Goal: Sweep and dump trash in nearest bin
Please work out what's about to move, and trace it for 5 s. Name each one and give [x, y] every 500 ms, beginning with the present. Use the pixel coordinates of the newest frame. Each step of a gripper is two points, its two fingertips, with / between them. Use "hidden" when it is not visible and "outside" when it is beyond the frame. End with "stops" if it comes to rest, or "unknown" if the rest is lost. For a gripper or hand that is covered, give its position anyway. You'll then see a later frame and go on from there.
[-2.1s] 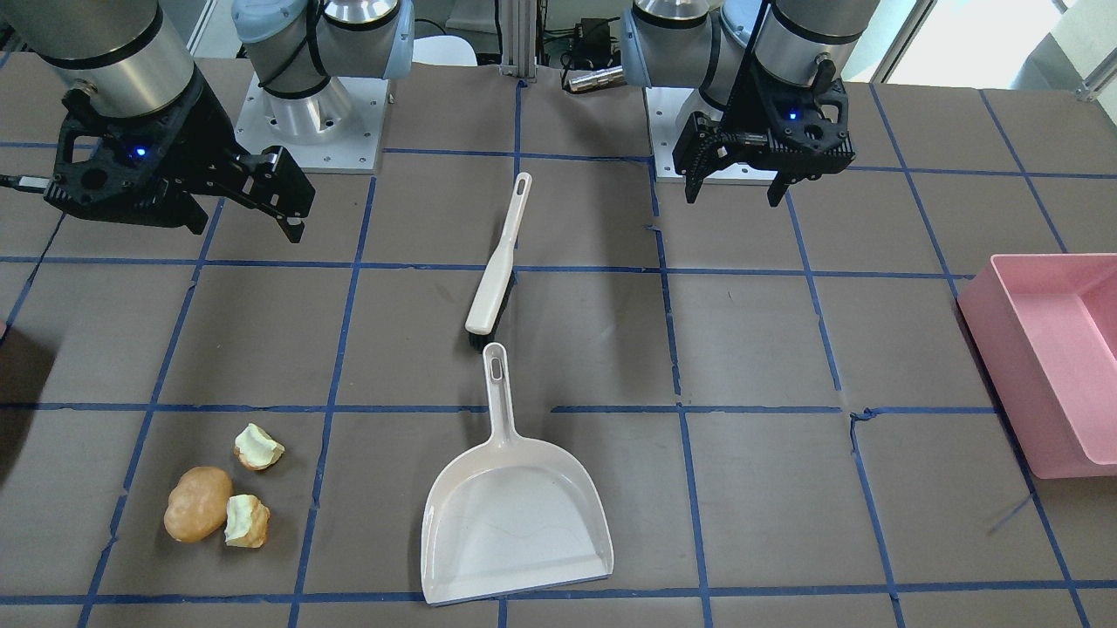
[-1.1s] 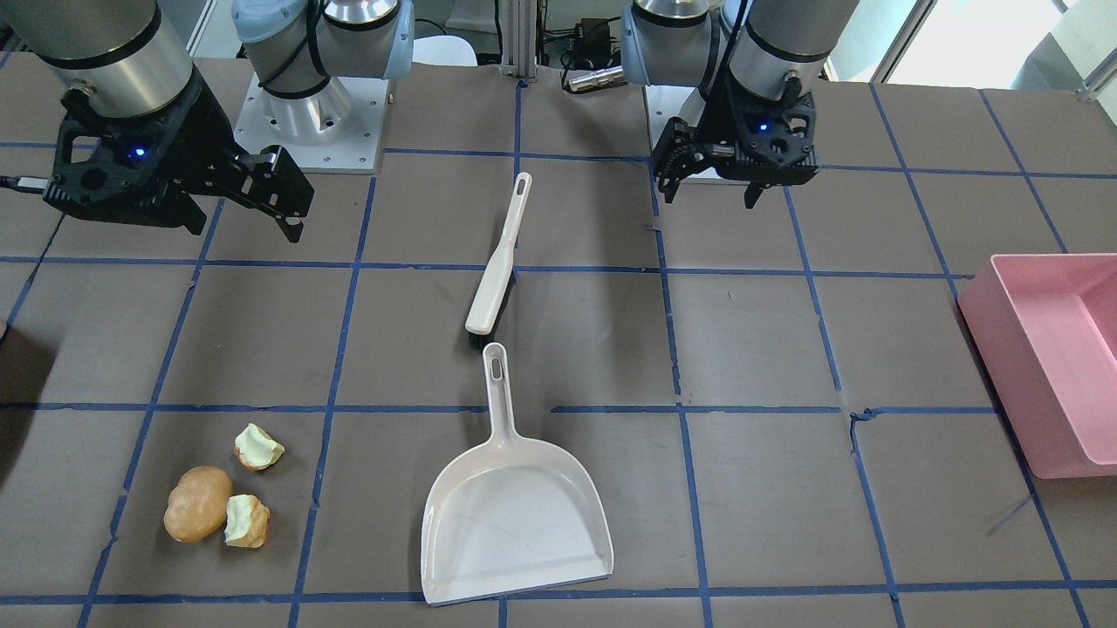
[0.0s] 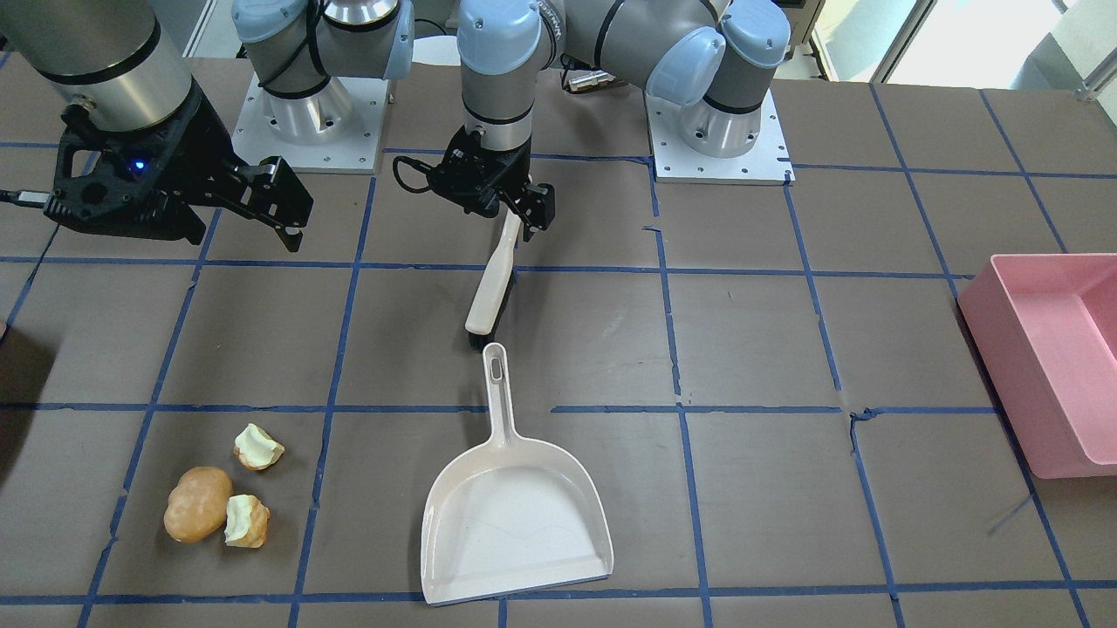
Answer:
white hand brush with black bristles: [496, 272] [496, 272] [496, 272] [496, 272] [496, 272] [496, 272] [496, 272] [494, 268] [490, 255] [485, 241] [500, 239]
robot's left gripper: [527, 238]/[473, 213] [517, 254]/[468, 228] [527, 258]/[480, 233] [530, 254]/[483, 230] [538, 239]/[491, 215] [538, 227]/[491, 205] [535, 223]/[491, 203] [530, 223]/[498, 208] [520, 219]/[510, 214] [521, 206]/[510, 202] [535, 165]/[523, 161]
robot's right gripper: [294, 245]/[205, 238] [294, 245]/[205, 238] [294, 245]/[205, 238] [294, 245]/[205, 238] [294, 244]/[205, 237] [294, 244]/[205, 237] [294, 243]/[205, 236] [294, 243]/[205, 236] [294, 243]/[204, 236] [294, 243]/[204, 236] [302, 272]/[212, 268]

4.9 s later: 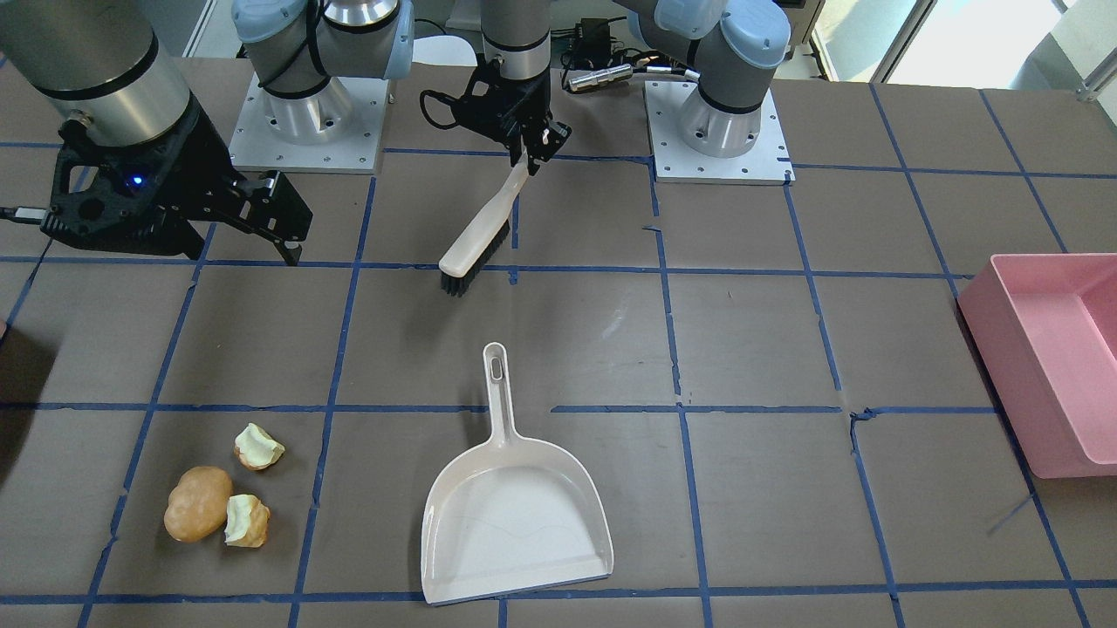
white hand brush with black bristles: [482, 230] [567, 270] [649, 309] [678, 314] [708, 320] [713, 321] [709, 321] [707, 322] [692, 328] [619, 360] [547, 392]
white dustpan: [513, 506] [513, 506] [513, 506] [513, 506] [513, 506] [513, 506] [506, 509] [490, 516] [450, 519] [296, 506] [143, 493]
robot's left gripper: [531, 173]/[519, 168] [564, 173]/[552, 170] [665, 227]/[650, 225] [719, 237]/[703, 235] [723, 233]/[708, 231] [722, 232]/[707, 230] [721, 232]/[705, 229] [720, 233]/[705, 230] [722, 235]/[707, 232] [706, 251]/[690, 249] [588, 292]/[572, 291]
robot's right gripper: [295, 259]/[205, 253] [391, 340]/[305, 344] [494, 393]/[421, 404] [524, 390]/[459, 401] [521, 381]/[457, 390] [520, 383]/[465, 391] [513, 390]/[481, 395] [504, 394]/[482, 398] [450, 392]/[425, 397] [266, 367]/[237, 377] [56, 353]/[25, 370]

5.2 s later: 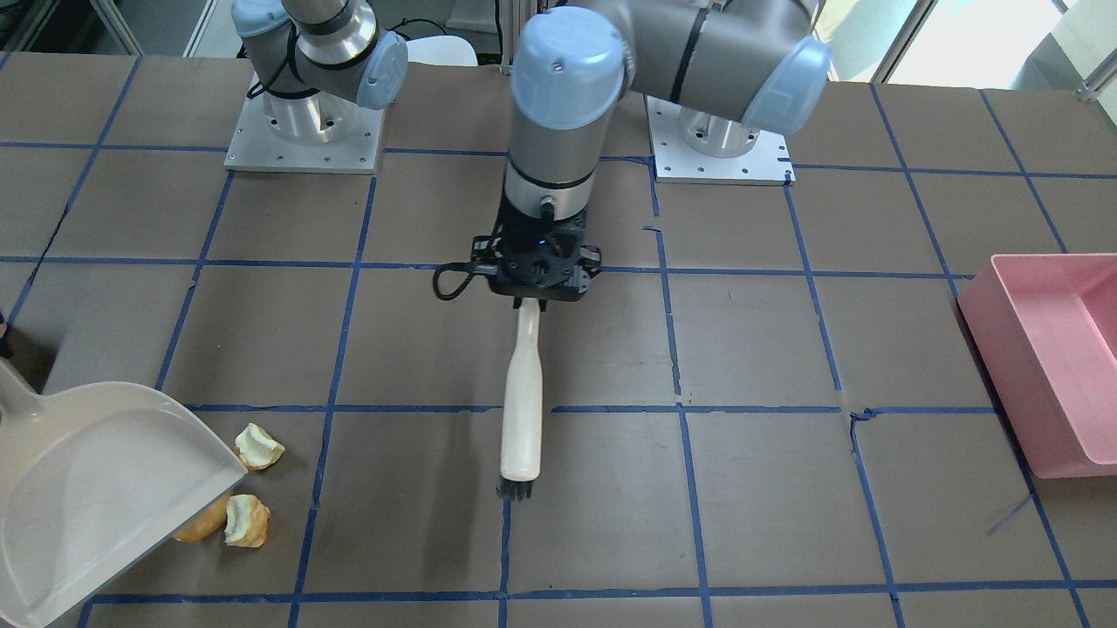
white hand brush with black bristles: [522, 403] [371, 463] [301, 487] [286, 487] [271, 486] [262, 479] [264, 480] [281, 495] [272, 483] [254, 460] [234, 443]
white dustpan: [91, 488] [71, 461] [71, 453] [85, 458] [98, 462] [105, 462] [109, 462] [110, 462] [112, 462] stops
brown potato-shaped roll: [197, 502] [197, 502] [198, 503] [199, 505] [201, 506] [200, 506] [199, 506] [199, 506] [184, 499] [164, 490] [145, 483]
pale bread chunk: [258, 448] [258, 448] [258, 448] [258, 448] [258, 448] [258, 448] [258, 448] [258, 448] [249, 443] [237, 436] [223, 429]
bread chunk with orange crust: [246, 522] [246, 522] [246, 522] [246, 522] [246, 522] [248, 523] [248, 522] [245, 519] [233, 503] [218, 483] [204, 468]
robot's left gripper: [532, 307]/[516, 306] [385, 367]/[370, 365] [323, 392]/[308, 390] [316, 399]/[301, 396] [320, 400]/[306, 397] [309, 385]/[294, 382] [315, 388]/[301, 384] [334, 409]/[319, 405] [342, 419]/[328, 415] [322, 397]/[308, 393] [290, 361]/[277, 356]

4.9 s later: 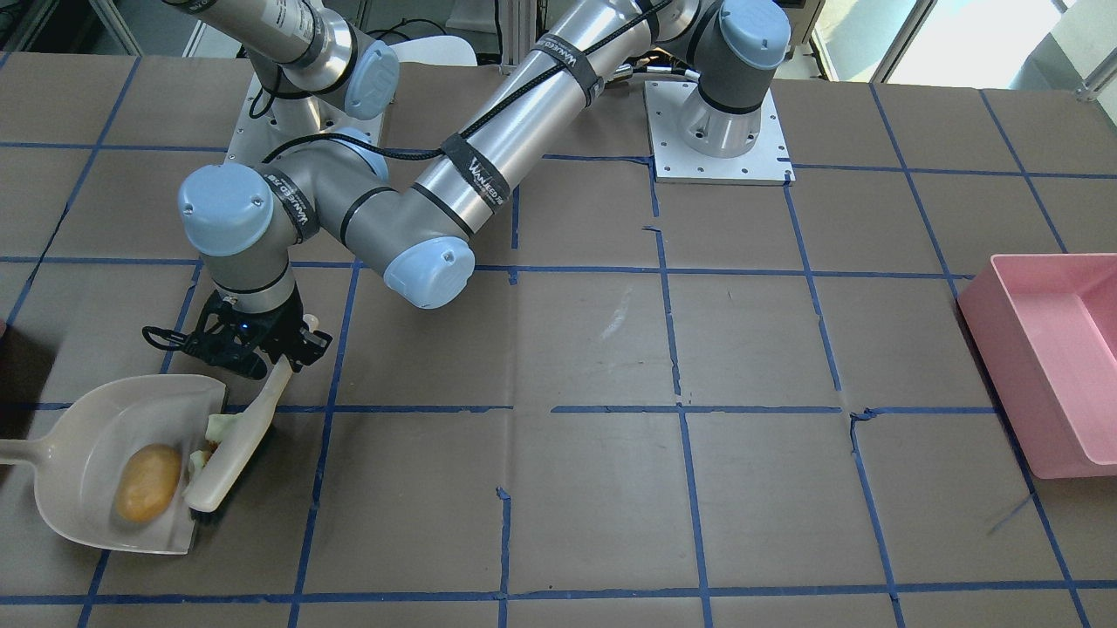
white hand brush with black bristles: [239, 443] [217, 443] [195, 442] [173, 441] [276, 455] [389, 471] [470, 375] [504, 318] [502, 290] [501, 273] [501, 274]
white dustpan: [119, 462] [119, 463] [119, 463] [119, 464] [62, 419] [2, 371] hidden hidden hidden hidden hidden
brown potato-shaped roll: [148, 483] [134, 484] [120, 484] [106, 485] hidden hidden hidden hidden hidden hidden hidden
pale bread chunk: [227, 431] [208, 424] [188, 417] [169, 410] hidden hidden hidden hidden hidden hidden hidden
bread chunk with orange crust: [206, 467] [198, 469] [190, 471] [182, 473] hidden hidden hidden hidden hidden hidden hidden
robot's left gripper: [297, 368]/[284, 364] [255, 344]/[241, 339] [229, 319]/[216, 312] [252, 353]/[239, 346] [324, 409]/[310, 403] [442, 367]/[427, 362] [507, 268]/[493, 266] [520, 225]/[507, 226] [512, 208]/[499, 208] [501, 192]/[489, 192] [506, 203]/[494, 202]

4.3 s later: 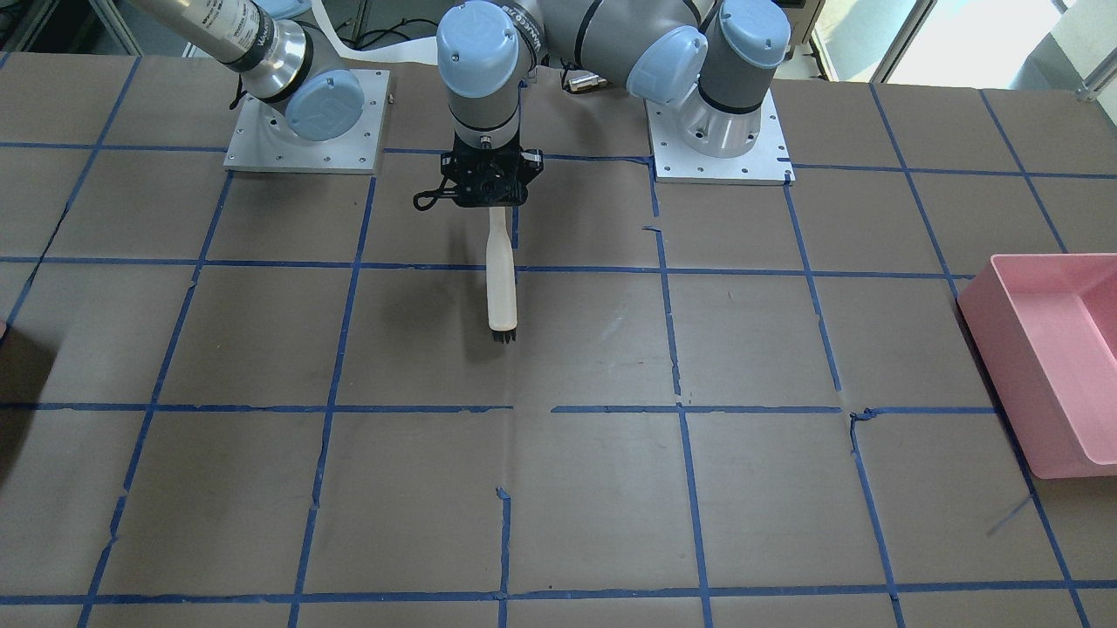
white dustpan: hidden hidden hidden hidden hidden hidden [22, 345] [77, 413] [131, 481] [218, 535] [313, 557]
robot's left gripper: [503, 195]/[490, 196] [504, 200]/[492, 199] [509, 204]/[497, 203] [511, 205]/[499, 204] [518, 207]/[506, 207] [522, 208]/[510, 208] [525, 207]/[513, 207] [525, 209]/[513, 209] [524, 210]/[512, 210] [531, 210]/[507, 209] [546, 209]/[489, 207]
robot's right gripper: outside outside outside outside outside outside outside outside [81, 348]/[47, 361] [211, 385]/[180, 393] [318, 424]/[289, 428]

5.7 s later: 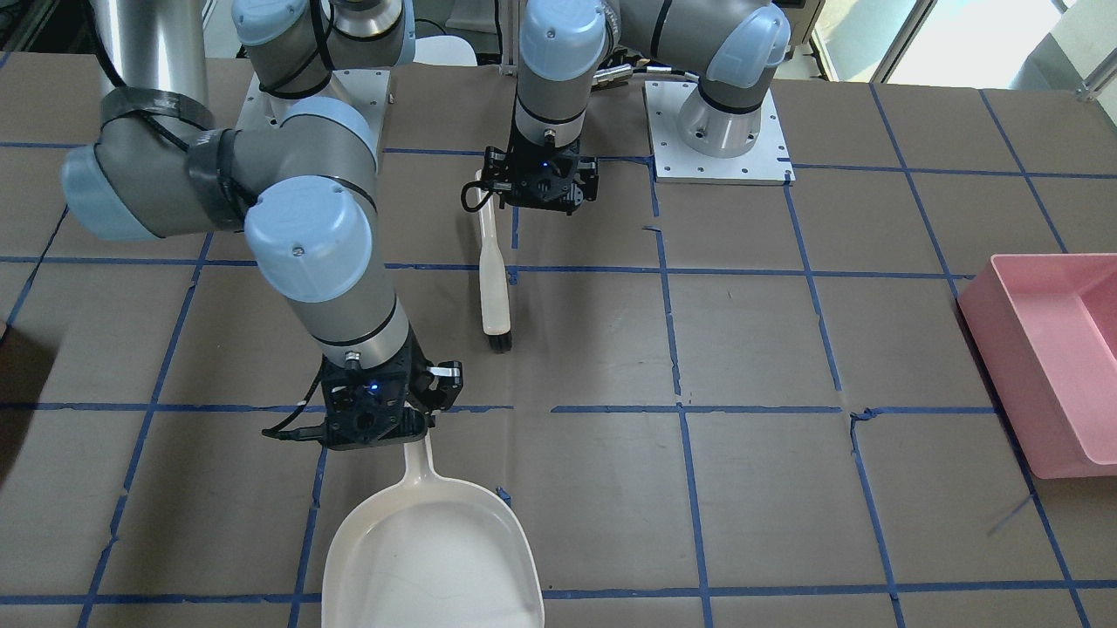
white hand brush with black bristles: [494, 279] hidden hidden hidden [494, 279] [494, 279] [494, 279] [487, 278] [480, 277] [469, 277] [451, 282]
white dustpan: [431, 558] [458, 540] [485, 521] [499, 511] stops
robot's left gripper: [564, 212]/[504, 206] [616, 219]/[552, 212] [675, 232]/[607, 226] [689, 234]/[620, 228] [691, 232]/[623, 227] [705, 228]/[634, 224] [714, 216]/[640, 211] [719, 209]/[643, 205] [741, 210]/[665, 208] [751, 207]/[674, 206] [751, 207]/[675, 206]
robot's right gripper: [427, 421]/[400, 425] [480, 395]/[456, 398] [502, 386]/[478, 388] [506, 393]/[483, 394] [507, 394]/[482, 395] [519, 392]/[461, 395] [504, 371]/[430, 373] [421, 293]/[337, 291] [325, 231]/[232, 226] [309, 214]/[216, 207] [310, 206]/[217, 200]

